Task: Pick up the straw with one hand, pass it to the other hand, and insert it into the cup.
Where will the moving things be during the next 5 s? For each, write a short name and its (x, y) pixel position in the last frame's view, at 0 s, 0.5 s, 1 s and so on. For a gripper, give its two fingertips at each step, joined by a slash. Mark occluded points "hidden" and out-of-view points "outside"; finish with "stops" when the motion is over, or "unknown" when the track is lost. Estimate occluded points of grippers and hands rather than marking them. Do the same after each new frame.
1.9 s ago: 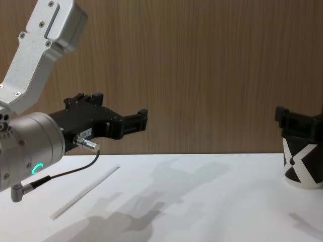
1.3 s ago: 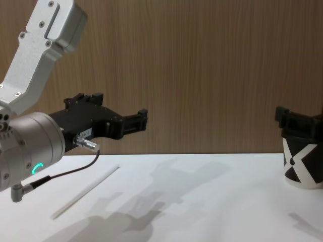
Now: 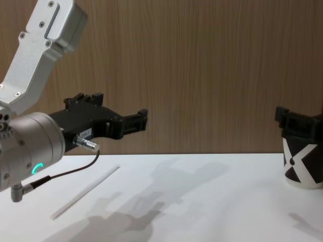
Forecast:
left gripper: (100, 98)/(144, 115) (100, 98)/(144, 115) (100, 98)/(144, 115) (100, 98)/(144, 115) (98, 101)/(142, 117) (87, 112)/(133, 126) (67, 131)/(117, 141) (54, 154)/(105, 161) (45, 177)/(97, 182) (33, 191)/(87, 194) (23, 185)/(79, 188)

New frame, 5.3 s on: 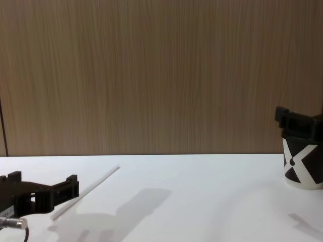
left gripper: (17, 177)/(74, 181) (23, 170)/(80, 176) (25, 170)/(82, 174) (24, 172)/(80, 174) (24, 172)/(78, 175) (31, 180)/(82, 186) (33, 188)/(81, 192) (40, 188)/(86, 193) (42, 191)/(87, 196) (44, 195)/(89, 199) (46, 199)/(90, 202)

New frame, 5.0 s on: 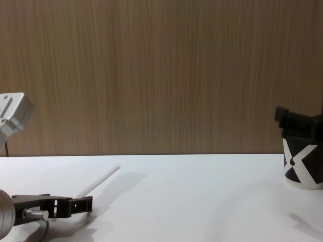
left gripper: (46, 199)/(90, 202) (48, 199)/(86, 202) (50, 200)/(85, 202) (52, 200)/(83, 203) (54, 201)/(81, 203) (57, 201)/(79, 203) (59, 201)/(77, 203) (61, 202)/(75, 203) (63, 202)/(73, 203) (65, 203)/(71, 204) (66, 203)/(70, 204)

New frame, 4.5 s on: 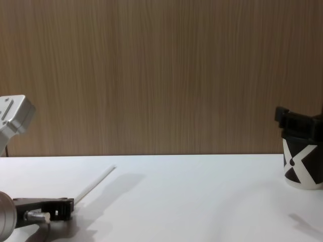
white wrapped straw: (85, 192) (84, 192) (84, 192) (84, 192) (84, 192) (90, 178) (96, 162) (120, 125) (149, 96) (170, 75) (179, 65)
left gripper: (65, 203)/(71, 204) (66, 203)/(70, 204) (66, 203)/(70, 204) (66, 203)/(70, 204) (66, 203)/(70, 204) (70, 191)/(74, 192) (75, 176)/(80, 177) (94, 142)/(99, 143) (119, 114)/(125, 116) (136, 96)/(141, 98) (144, 86)/(149, 88)

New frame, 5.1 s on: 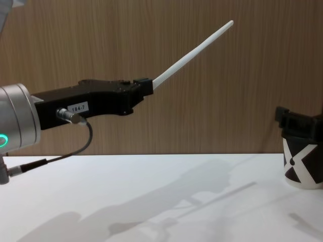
right gripper: (279, 113)/(322, 108) (276, 100)/(321, 96) (272, 84)/(316, 84) (264, 58)/(302, 71) (257, 32)/(288, 58) (247, 9)/(272, 47) (226, 4)/(251, 48) (206, 5)/(232, 51) (188, 8)/(215, 54) (179, 13)/(206, 57) (176, 19)/(203, 61)

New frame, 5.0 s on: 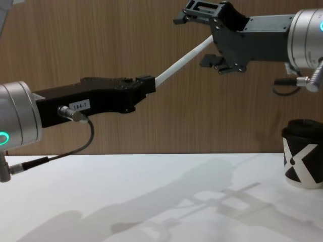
white wrapped straw: (184, 60) (184, 60) (185, 59) (185, 58) (183, 59) (180, 59) (184, 54) (200, 44) (223, 36) (242, 30) (259, 30)
left gripper: (148, 83)/(153, 85) (148, 83)/(153, 85) (148, 83)/(153, 85) (148, 83)/(153, 85) (148, 83)/(154, 85) (145, 82)/(159, 85) (139, 80)/(169, 86) (134, 80)/(174, 88) stops
right gripper: (176, 19)/(203, 61) (180, 28)/(200, 57) (188, 37)/(197, 51) (192, 43)/(195, 47) (190, 42)/(193, 47) (186, 40)/(189, 44) (190, 30)/(193, 34) (206, 15)/(209, 19) (227, 5)/(230, 9) (245, 1)/(248, 2) (261, 0)/(265, 1)

